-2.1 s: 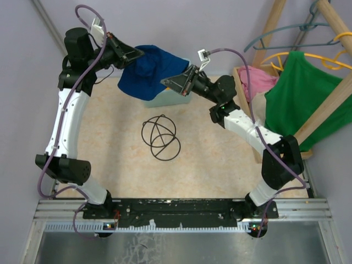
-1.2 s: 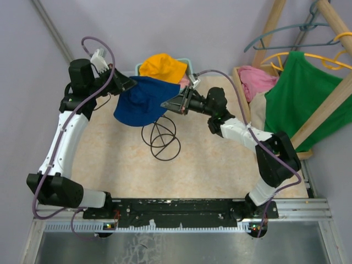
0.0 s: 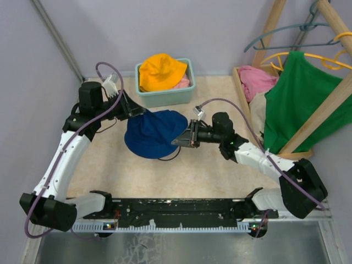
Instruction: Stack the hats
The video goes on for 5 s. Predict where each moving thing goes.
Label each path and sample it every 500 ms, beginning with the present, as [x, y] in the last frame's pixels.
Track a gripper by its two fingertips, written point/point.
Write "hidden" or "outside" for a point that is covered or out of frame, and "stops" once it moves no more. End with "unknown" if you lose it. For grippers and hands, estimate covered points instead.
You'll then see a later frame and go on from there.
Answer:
blue bucket hat: [155, 134] [160, 136] [161, 133] [162, 135] [164, 140] stops
robot's left gripper: [143, 110]/[145, 109] [124, 116]/[132, 113] [127, 119]/[134, 116] [132, 127]/[137, 124] [133, 125]/[138, 122] [133, 131]/[137, 128] [132, 145]/[135, 141] [134, 158]/[137, 152] [134, 156]/[137, 150] [133, 154]/[136, 148] [131, 145]/[135, 139]
robot's right gripper: [171, 143]/[172, 143] [176, 151]/[176, 151] [178, 131]/[178, 131] [178, 135]/[178, 135] [184, 153]/[184, 153] [183, 151]/[186, 153] [188, 161]/[190, 163] [182, 165]/[184, 166] [173, 160]/[175, 161] [172, 159]/[172, 159] [171, 163]/[173, 164]

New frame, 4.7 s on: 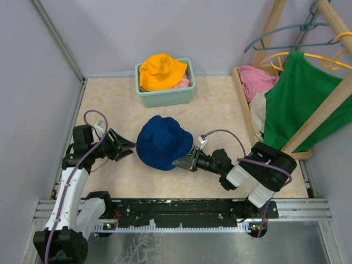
yellow bucket hat: [162, 73] [162, 73] [162, 73] [162, 73] [162, 73] [162, 74] [161, 66] [159, 55] [162, 58] [164, 66] [164, 71]
robot's left gripper: [133, 150]/[136, 144] [127, 135]/[132, 129] [119, 84]/[127, 80] [141, 60]/[154, 60] [145, 61]/[158, 60] [149, 64]/[162, 63] [155, 65]/[156, 65] [154, 55]/[154, 55] [149, 37]/[149, 37] [154, 54]/[154, 54] [154, 58]/[154, 58]
robot's right gripper: [172, 162]/[172, 162] [173, 160]/[176, 161] [185, 167]/[195, 167] [195, 160]/[209, 159] [203, 156]/[218, 157] [205, 155]/[220, 157] [206, 155]/[222, 157] [208, 142]/[224, 143] [188, 116]/[201, 111] [175, 96]/[184, 90] [171, 91]/[179, 86]

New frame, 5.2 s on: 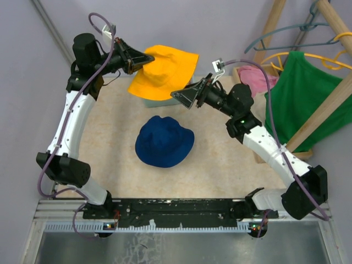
yellow bucket hat: [164, 73] [165, 72] [165, 70] [166, 76] [143, 79] [135, 96] [139, 109] [147, 117] [156, 129] [162, 138] [165, 141]
robot's left gripper: [154, 58]/[154, 58] [155, 57]/[155, 57] [156, 56]/[156, 56] [157, 62]/[157, 62] [134, 64]/[134, 64] [128, 82]/[128, 82] [131, 95]/[132, 94] [141, 104]/[142, 104] [151, 112]/[152, 112] [148, 119]/[153, 118] [129, 135]/[136, 129]
robot's right gripper: [171, 92]/[179, 87] [171, 96]/[180, 92] [171, 96]/[179, 91] [166, 93]/[168, 92] [151, 93]/[151, 93] [146, 108]/[146, 108] [149, 116]/[149, 116] [156, 121]/[156, 121] [173, 137]/[173, 137] [181, 153]/[181, 153] [184, 153]/[184, 153]

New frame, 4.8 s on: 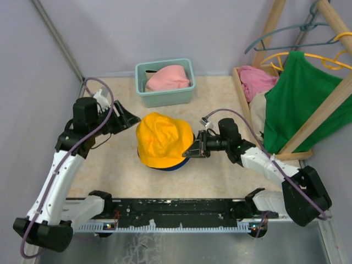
robot's left gripper: [131, 123]/[140, 119] [133, 150]/[139, 143] [137, 145]/[143, 138] [139, 143]/[144, 137] [140, 150]/[145, 144] [138, 145]/[143, 140] [138, 135]/[144, 130] [144, 122]/[149, 117] [153, 129]/[158, 125] [152, 130]/[157, 127] [141, 84]/[151, 81]
robot's right gripper: [183, 155]/[183, 155] [187, 152]/[187, 152] [191, 153]/[191, 153] [190, 154]/[190, 154] [191, 155]/[191, 155] [194, 145]/[200, 147] [198, 140]/[206, 143] [189, 119]/[193, 120] [180, 125]/[183, 126] [180, 125]/[186, 127] [186, 122]/[198, 124]

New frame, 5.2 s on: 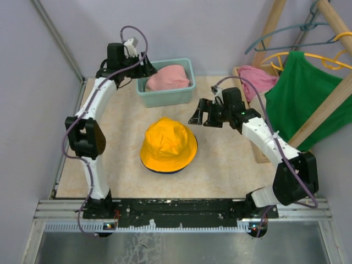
pink bucket hat: [168, 79] [169, 79] [168, 79] [171, 81] [183, 89] [187, 93] [187, 94] [188, 95] [190, 93] [193, 78] [187, 53]
teal plastic bin: [166, 83] [166, 83] [165, 83] [168, 85] [178, 92] [183, 95] [183, 95] [184, 96] [188, 94] [194, 88] [197, 87]
beige hat: [162, 82] [162, 82] [161, 82] [165, 84] [175, 90] [179, 92] [180, 93] [181, 93] [184, 92] [190, 87] [193, 86]
robot's left gripper: [146, 73]/[157, 71] [146, 88]/[157, 86] [146, 85]/[157, 83] [146, 82]/[157, 80] [154, 85]/[163, 83] [156, 85]/[165, 82] [158, 79]/[169, 77] [143, 77]/[155, 75] [133, 86]/[146, 85] [130, 87]/[142, 86] [133, 84]/[144, 84]
robot's right gripper: [190, 122]/[203, 124] [192, 90]/[205, 94] [185, 83]/[195, 89] [189, 88]/[190, 89] [200, 103]/[201, 104] [201, 94]/[211, 103] [190, 79]/[206, 84] [185, 96]/[202, 97] [188, 96]/[201, 97] [207, 84]/[207, 84] [198, 48]/[198, 48]

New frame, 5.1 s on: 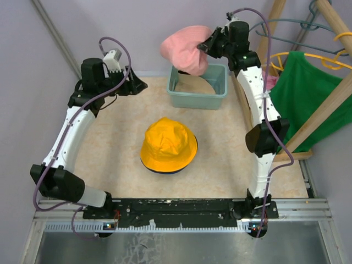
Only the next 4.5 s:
pink bucket hat: [186, 50] [182, 56] [178, 54] [179, 55] [182, 58] [178, 71] [175, 87] stops
robot's left gripper: [135, 85]/[146, 85] [158, 81]/[170, 82] [168, 78]/[180, 74] [174, 81]/[184, 74] [180, 78]/[183, 76] [178, 54]/[179, 54] [176, 57]/[176, 57] [178, 57]/[178, 57] [179, 57]/[179, 57] [179, 60]/[179, 60]
robot's right gripper: [197, 48]/[197, 48] [192, 53]/[192, 53] [189, 51]/[189, 51] [189, 53]/[189, 53] [191, 55]/[191, 55] [189, 59]/[196, 62] [211, 85]/[216, 92] [212, 97]/[208, 108] [202, 99]/[198, 110] [193, 88]/[189, 99]

